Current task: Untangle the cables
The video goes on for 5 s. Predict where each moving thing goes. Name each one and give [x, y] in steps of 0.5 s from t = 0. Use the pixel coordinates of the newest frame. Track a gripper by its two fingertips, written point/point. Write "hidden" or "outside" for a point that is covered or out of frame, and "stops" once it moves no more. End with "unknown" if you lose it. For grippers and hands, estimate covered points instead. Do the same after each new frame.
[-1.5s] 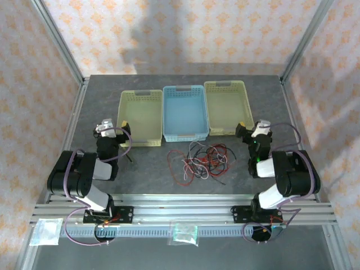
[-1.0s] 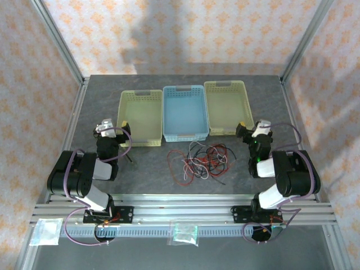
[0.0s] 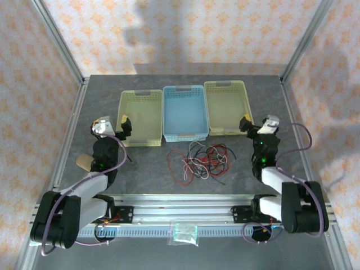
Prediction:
robot's left gripper: [102, 119]/[123, 116] [107, 125]/[123, 115] [138, 129]/[156, 121] [173, 138]/[193, 135] [166, 153]/[185, 148] [159, 154]/[173, 147] [166, 155]/[180, 149] [167, 154]/[180, 148] [165, 154]/[179, 147] [168, 151]/[182, 145] [173, 148]/[188, 142]
robot's right gripper: [248, 115]/[267, 120] [254, 109]/[269, 120] [247, 113]/[262, 125] [225, 130]/[241, 137] [202, 145]/[210, 149] [196, 145]/[203, 148] [198, 145]/[204, 148] [196, 146]/[202, 149] [195, 148]/[199, 149] [196, 146]/[196, 146] [199, 137]/[199, 137]

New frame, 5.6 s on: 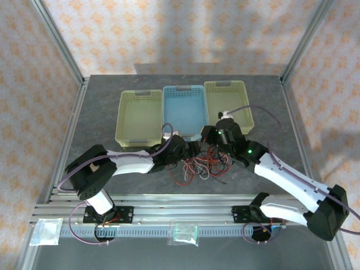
black cable: [210, 155] [211, 150] [211, 144] [210, 141] [208, 139] [206, 138] [204, 136] [202, 133] [201, 128] [199, 123] [198, 118]
red cable: [217, 159] [217, 157] [216, 156] [216, 155] [216, 155] [216, 155] [215, 155] [215, 155] [215, 154] [213, 153] [211, 151]
black cable: [213, 163] [213, 161] [213, 160] [213, 160] [213, 160] [213, 160] [213, 160] [213, 160] [212, 160] [211, 158] [209, 156]
robot's left gripper: [181, 153]/[197, 147] [183, 154]/[199, 149] [183, 155]/[200, 149] [182, 153]/[200, 149] [170, 126]/[189, 126] [189, 128]/[205, 134] [196, 126]/[202, 128] [197, 123]/[197, 123] [193, 113]/[193, 113] [189, 108]/[189, 108] [194, 103]/[194, 103]
robot's right gripper: [204, 129]/[204, 129] [206, 116]/[206, 116] [210, 99]/[210, 99] [216, 88]/[216, 88] [219, 89]/[219, 89] [207, 87]/[207, 87] [205, 89]/[205, 89] [211, 85]/[218, 88] [216, 97]/[233, 98] [202, 129]/[214, 124] [196, 134]/[204, 130]

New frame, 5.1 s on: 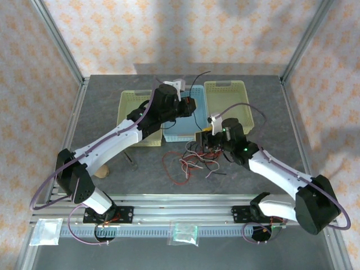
black cable: [197, 116] [199, 107] [200, 97] [192, 81] [172, 61] [163, 59] [166, 61] [165, 63] [169, 68] [179, 77] [190, 87]
robot's left gripper: [194, 102]/[195, 102] [197, 92]/[197, 92] [198, 79]/[198, 79] [188, 57]/[188, 57] [161, 32]/[161, 32] [152, 28]/[152, 28] [153, 31]/[153, 31] [156, 35]/[156, 35] [147, 41]/[147, 41] [151, 62]/[154, 59] [132, 83]/[150, 73]
robot's right gripper: [196, 134]/[203, 131] [200, 138]/[204, 137] [200, 136]/[204, 134] [201, 140]/[205, 138] [201, 143]/[206, 141] [206, 128]/[217, 124] [185, 84]/[195, 74] [167, 85]/[174, 77] [174, 82]/[174, 81] [181, 75]/[181, 75] [188, 67]/[188, 67]

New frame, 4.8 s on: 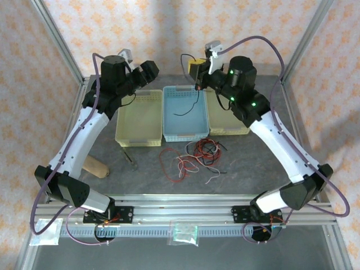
black cable: [191, 84] [187, 92] [186, 101] [185, 111] [185, 117] stops
robot's left gripper: [142, 76]/[155, 67] [124, 98]/[143, 89] [138, 113]/[158, 106] [137, 113]/[157, 106] [134, 129]/[151, 120] [135, 129]/[152, 121] [152, 139]/[169, 136] [160, 152]/[174, 147] [145, 152]/[157, 143] [148, 154]/[159, 145] [149, 151]/[161, 142]
robot's right gripper: [189, 63]/[189, 63] [186, 72]/[186, 72] [186, 84]/[186, 84] [181, 97]/[181, 97] [176, 116]/[176, 116] [168, 110]/[180, 108] [183, 105]/[195, 104] [195, 136]/[203, 136] [182, 160]/[188, 159] [179, 163]/[185, 162] [181, 159]/[181, 159]

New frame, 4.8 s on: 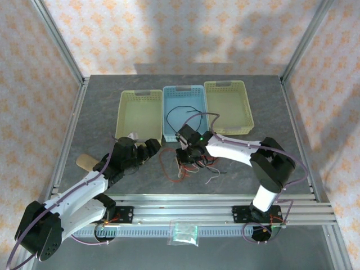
white cable: [187, 165] [188, 161] [192, 147] [194, 143] [195, 136] [191, 117] [188, 96] [202, 91] [205, 97] [214, 99] [223, 99]
red cable: [206, 152] [206, 152] [204, 154] [203, 154] [202, 155] stops
white cable: [204, 159] [204, 160] [199, 160] [200, 161] [201, 161] [197, 162] [193, 162] stops
black cable: [210, 155] [209, 155] [205, 156] [204, 156] [203, 157] [201, 157] stops
robot's left gripper: [148, 153]/[159, 144] [151, 139]/[164, 130] [162, 129]/[178, 123] [165, 133]/[182, 130] [177, 136]/[192, 135] [177, 138]/[191, 136] [173, 142]/[187, 138] [171, 144]/[185, 140] [163, 136]/[182, 131] [150, 125]/[172, 122] [166, 116]/[187, 115]
robot's right gripper: [180, 162]/[181, 161] [181, 149]/[181, 149] [184, 125]/[184, 125] [187, 120]/[187, 120] [185, 113]/[185, 113] [186, 102]/[186, 102] [192, 81]/[192, 81] [202, 69]/[202, 69] [206, 72]/[206, 72] [218, 74]/[218, 74] [226, 73]/[226, 73]

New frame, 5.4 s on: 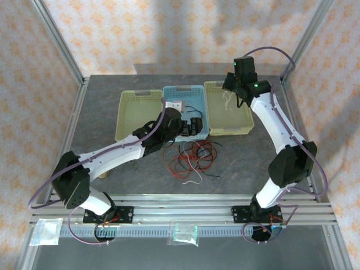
white cable: [227, 98] [227, 103] [227, 107] hidden hidden hidden hidden hidden hidden hidden hidden
red cable: [180, 160] [180, 160] [180, 160] [180, 160] [180, 160] [180, 160] [180, 160] [180, 159] [180, 156] [180, 151] [179, 146]
white cable: [193, 162] [193, 162] [193, 162] [193, 162] [193, 162] [193, 162] [193, 162] [193, 162] [195, 162] [199, 162] [202, 161]
robot's left gripper: [180, 120]/[199, 120] [189, 119]/[208, 120] [189, 119]/[207, 120] [182, 124]/[200, 124] [163, 138]/[177, 137] [155, 155]/[165, 154] [159, 156]/[165, 156] [163, 156]/[164, 156] [167, 144]/[167, 144] [170, 130]/[170, 130] [171, 122]/[171, 122]
robot's right gripper: [233, 81]/[233, 81] [233, 94]/[233, 94] [223, 104]/[230, 106] [220, 95]/[232, 99] [197, 112]/[208, 114] [190, 130]/[200, 130] [190, 130]/[200, 130] [190, 129]/[200, 129] [196, 120]/[210, 120] [194, 124]/[209, 120] [183, 131]/[196, 125]

